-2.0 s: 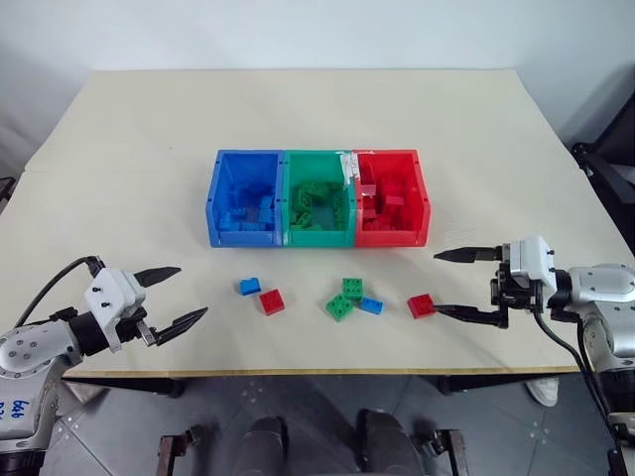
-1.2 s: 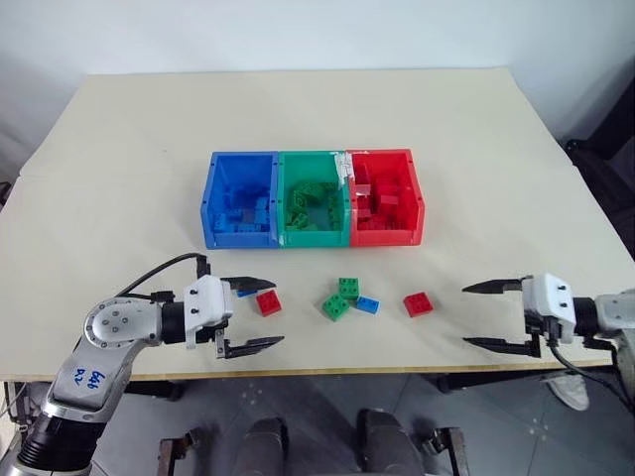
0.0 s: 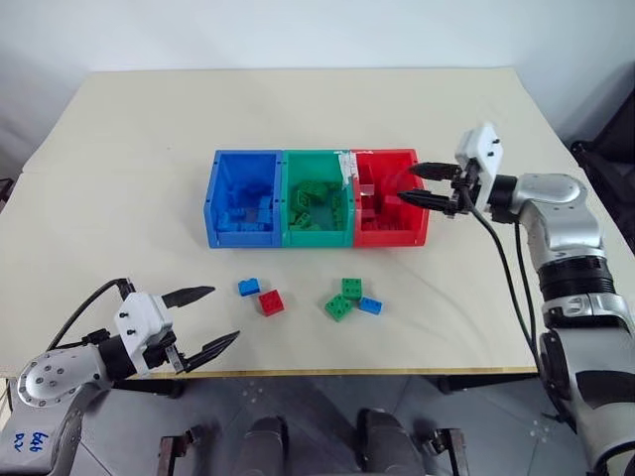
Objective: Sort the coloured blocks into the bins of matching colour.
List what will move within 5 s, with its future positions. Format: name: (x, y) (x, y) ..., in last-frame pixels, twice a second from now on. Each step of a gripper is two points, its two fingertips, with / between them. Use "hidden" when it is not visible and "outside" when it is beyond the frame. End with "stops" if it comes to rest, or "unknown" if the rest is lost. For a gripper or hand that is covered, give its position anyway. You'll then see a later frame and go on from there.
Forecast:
red block: (405, 182) (375, 196) (363, 195) hidden hidden hidden hidden (361, 195) hidden hidden hidden
blue block: (370, 305) (375, 307) (362, 299) (337, 274) (312, 249) (269, 215) (252, 213) (234, 211) stops
green block: (351, 289) (357, 289) (349, 288) (349, 288) (348, 289) (347, 289) (347, 289) (347, 289) (339, 266) (330, 239) (321, 211)
left gripper: (215, 289)/(240, 331) (246, 279)/(265, 326) (265, 284)/(279, 333) (238, 286)/(259, 331) (211, 289)/(239, 329) (214, 290)/(242, 330) (237, 284)/(258, 328) (260, 278)/(275, 326) (240, 275)/(262, 321) (221, 274)/(247, 316) (201, 273)/(233, 311)
right gripper: (408, 169)/(397, 194) (439, 225)/(426, 268) (420, 282)/(417, 327) (367, 261)/(361, 293) (314, 240)/(306, 258) (321, 227)/(315, 252) (363, 249)/(359, 285) (405, 272)/(403, 318) (370, 236)/(361, 277) (356, 199)/(338, 237) (341, 163)/(315, 196)

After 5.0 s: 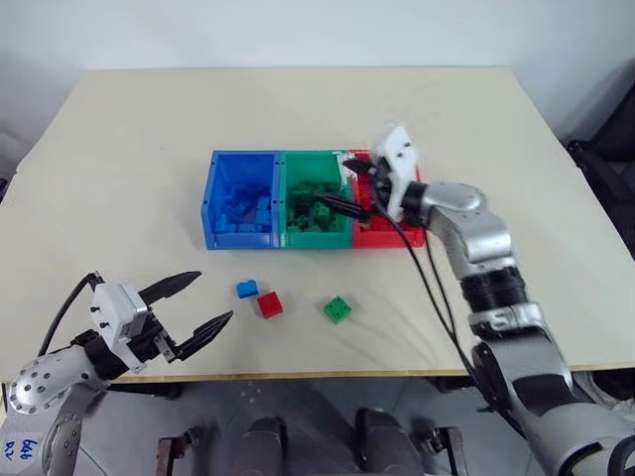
red block: hidden (363, 195) (367, 195) (365, 195) hidden hidden (369, 195) (372, 195) (372, 195) (373, 196) (381, 197)
green block: (321, 211) (319, 211) (321, 210) (319, 210) (317, 210) (323, 206) (327, 206) (330, 206) (330, 206) (331, 206) (339, 207)
green block: (337, 309) (336, 309) (338, 309) (340, 307) (321, 180) (316, 216) (319, 217) (322, 217) (322, 217) (323, 217) (330, 216)
red block: (269, 304) (268, 304) (270, 304) (269, 304) (268, 305) (269, 305) (272, 303) (274, 302) (274, 302) (278, 296) (299, 269)
blue block: (247, 289) (246, 289) (248, 289) (246, 289) (245, 290) (247, 290) (250, 288) (253, 287) (254, 287) hidden (258, 282)
left gripper: (201, 273)/(233, 311) (250, 280)/(269, 327) (247, 295)/(264, 345) (228, 297)/(251, 345) (196, 281)/(230, 320) (166, 272)/(205, 306) (196, 282)/(222, 324) (270, 281)/(282, 323) (279, 278)/(289, 318) (286, 281)/(292, 309) (301, 257)/(308, 281)
right gripper: (341, 163)/(315, 196) (394, 243)/(387, 287) (361, 287)/(370, 330) (327, 301)/(335, 322) (320, 167)/(305, 191) (322, 203)/(317, 252) (386, 266)/(390, 314) (390, 269)/(389, 324) (412, 271)/(406, 323) (418, 266)/(407, 317) (432, 255)/(414, 302)

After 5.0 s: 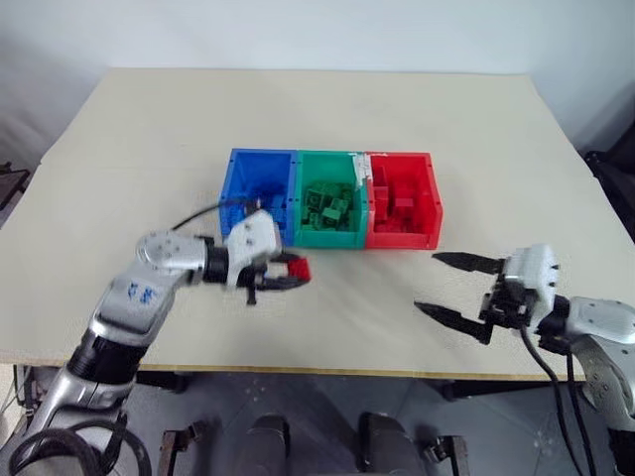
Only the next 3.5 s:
red block: (299, 269) (395, 184) (394, 220) (393, 220) (398, 220) (392, 219) stops
blue block: (258, 282) (257, 283) hidden (249, 285) (253, 284) (245, 273) (238, 243) (231, 212)
left gripper: (301, 257)/(308, 281) (395, 162)/(410, 188) (371, 172)/(388, 211) (244, 221)/(263, 266) (216, 260)/(232, 299) (250, 251)/(258, 283) (242, 221)/(258, 251) (235, 191)/(258, 220)
right gripper: (432, 255)/(414, 302) (496, 234)/(452, 262) (475, 246)/(434, 278) (393, 254)/(380, 303) (381, 265)/(378, 316) (398, 266)/(391, 315) (408, 248)/(391, 293) (419, 229)/(391, 271)

